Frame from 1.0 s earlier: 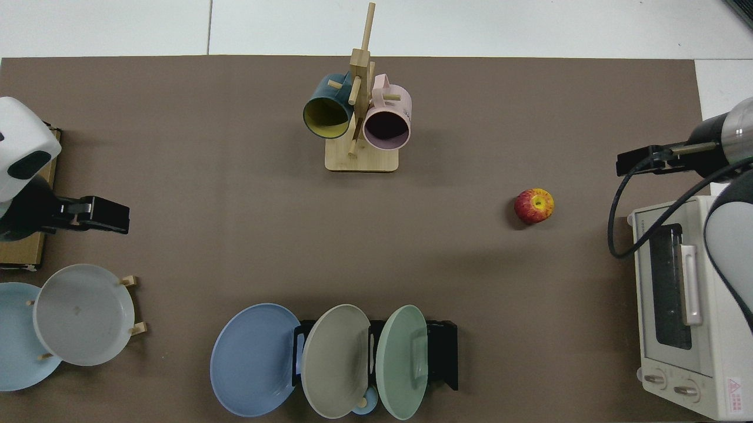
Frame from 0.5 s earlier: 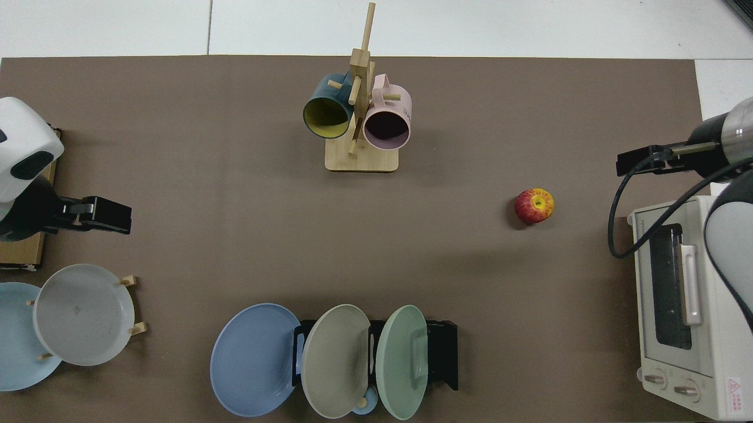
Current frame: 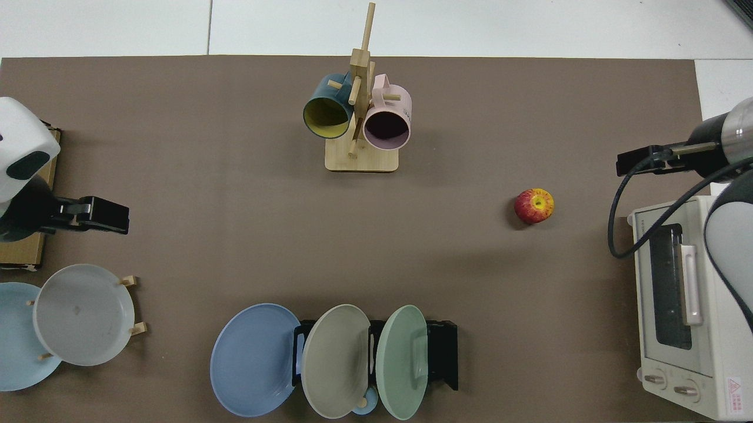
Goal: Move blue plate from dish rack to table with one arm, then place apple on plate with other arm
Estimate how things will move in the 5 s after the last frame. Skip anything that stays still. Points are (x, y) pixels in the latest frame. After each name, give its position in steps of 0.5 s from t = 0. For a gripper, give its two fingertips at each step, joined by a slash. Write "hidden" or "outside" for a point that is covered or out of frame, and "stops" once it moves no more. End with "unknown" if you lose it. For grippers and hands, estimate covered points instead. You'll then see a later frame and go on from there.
blue plate: (256, 360) (256, 360) (256, 360) (256, 360) (256, 360) (256, 360) (252, 356) (228, 325) (261, 258) (314, 228) (355, 226)
red apple: (534, 206) (534, 206) (534, 206) (534, 206) (534, 206) (534, 206) (534, 206) (534, 206) (534, 206) (541, 201) (573, 178)
robot's left gripper: (123, 227)/(55, 228) (124, 229)/(56, 229) (152, 263)/(88, 262) (224, 310)/(172, 307) (255, 351)/(209, 345) (252, 361)/(226, 357) (222, 366)/(215, 365) (210, 314)/(202, 314) (242, 258)/(238, 260) (304, 232)/(299, 233) (341, 230)/(319, 233)
robot's right gripper: (684, 164)/(623, 169) (684, 164)/(623, 169) (684, 164)/(623, 169) (684, 164)/(623, 169) (684, 164)/(623, 169) (685, 164)/(624, 169) (621, 171)/(569, 176) (568, 190)/(525, 194) (554, 203)/(515, 207) (551, 202)/(519, 205) (593, 174)/(553, 179)

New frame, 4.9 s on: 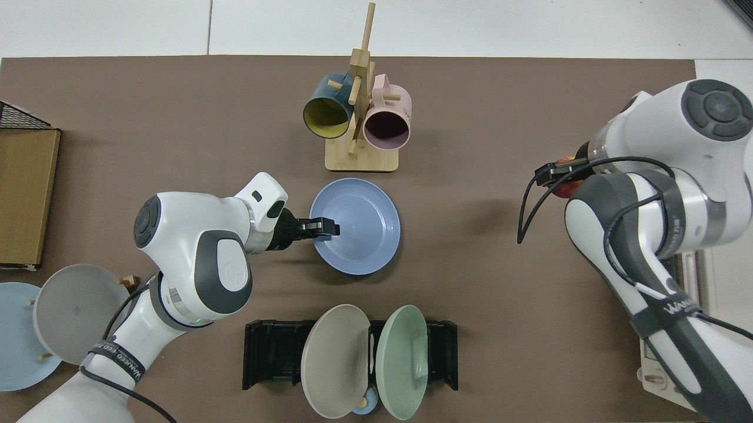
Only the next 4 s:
red apple: (571, 179) (587, 177) (529, 191) (438, 220) hidden hidden hidden (366, 241) (366, 241)
robot's left gripper: (339, 230)/(322, 233) (327, 223)/(293, 227) (238, 235)/(186, 231) (201, 218)/(140, 213) (196, 216)/(134, 212) (180, 213)/(117, 211) (151, 207)/(87, 210) (139, 206)/(75, 210) (139, 206)/(75, 210)
robot's right gripper: (587, 176)/(547, 181) (612, 175)/(567, 180) (541, 191)/(498, 194) (443, 225)/(403, 224) (389, 242)/(352, 238) (384, 243)/(350, 238) (387, 242)/(345, 236) (425, 210)/(376, 208) (559, 150)/(507, 160)

